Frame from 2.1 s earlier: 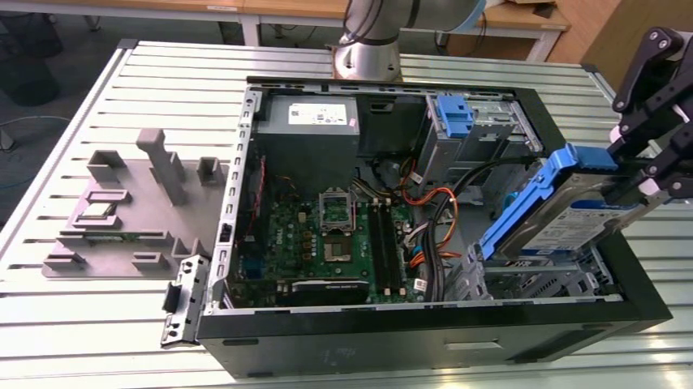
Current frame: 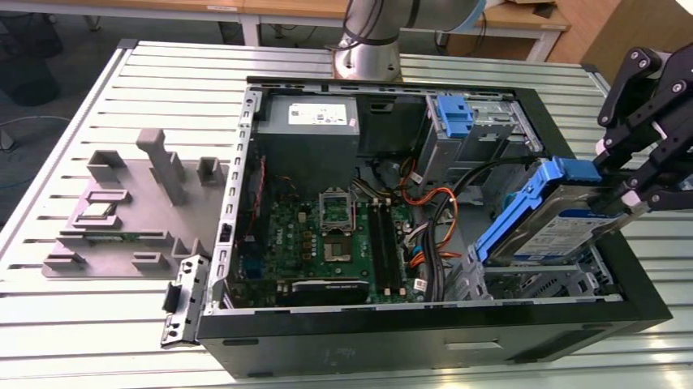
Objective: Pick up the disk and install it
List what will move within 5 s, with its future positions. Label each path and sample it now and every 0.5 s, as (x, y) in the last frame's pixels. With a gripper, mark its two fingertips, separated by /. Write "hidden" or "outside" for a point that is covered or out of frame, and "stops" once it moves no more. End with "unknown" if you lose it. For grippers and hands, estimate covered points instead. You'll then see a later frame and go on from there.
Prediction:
hard disk in blue caddy: (550, 220) (548, 222) (546, 223) (542, 227) (537, 231) (532, 236) (526, 241) (523, 245) (519, 249) stops
gripper: (585, 181)/(597, 206) (585, 181)/(598, 206) (583, 183)/(595, 208) (577, 190)/(589, 215) (571, 196)/(582, 220) (565, 202)/(576, 226) (560, 207)/(571, 231) (555, 213)/(565, 236) (550, 218)/(560, 241) stops

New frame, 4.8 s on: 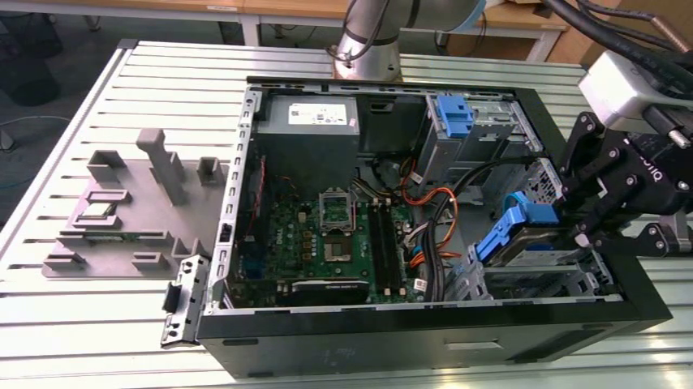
hard disk in blue caddy: (518, 250) (514, 257) (510, 264) stops
gripper: (549, 219)/(558, 242) (548, 216)/(560, 246) (547, 216)/(559, 247) (542, 217)/(554, 246) (540, 214)/(551, 242) (541, 212)/(553, 241) (541, 211)/(553, 240) stops

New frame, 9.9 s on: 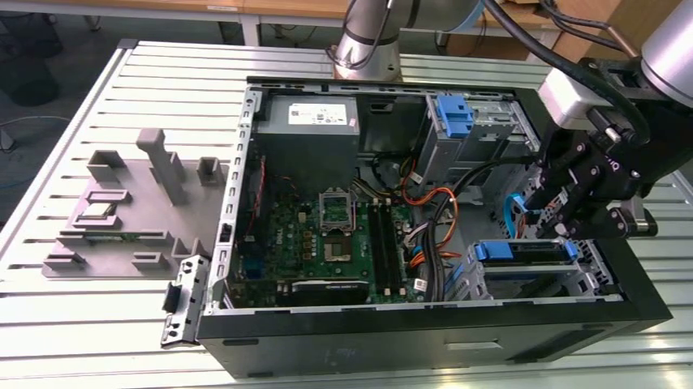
gripper: (532, 207)/(543, 233) (531, 207)/(542, 233) (531, 207)/(542, 233) (534, 214)/(539, 227) (535, 218)/(537, 223) (535, 218)/(537, 223) (538, 225)/(540, 230) stops

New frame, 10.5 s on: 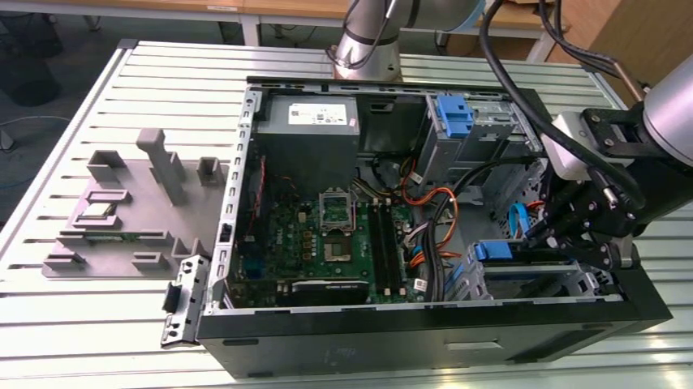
gripper: (534, 238)/(536, 243) (532, 233)/(537, 247) (531, 227)/(540, 254) (531, 226)/(540, 253) (535, 222)/(544, 249) (538, 218)/(547, 245) (540, 216)/(550, 243) stops

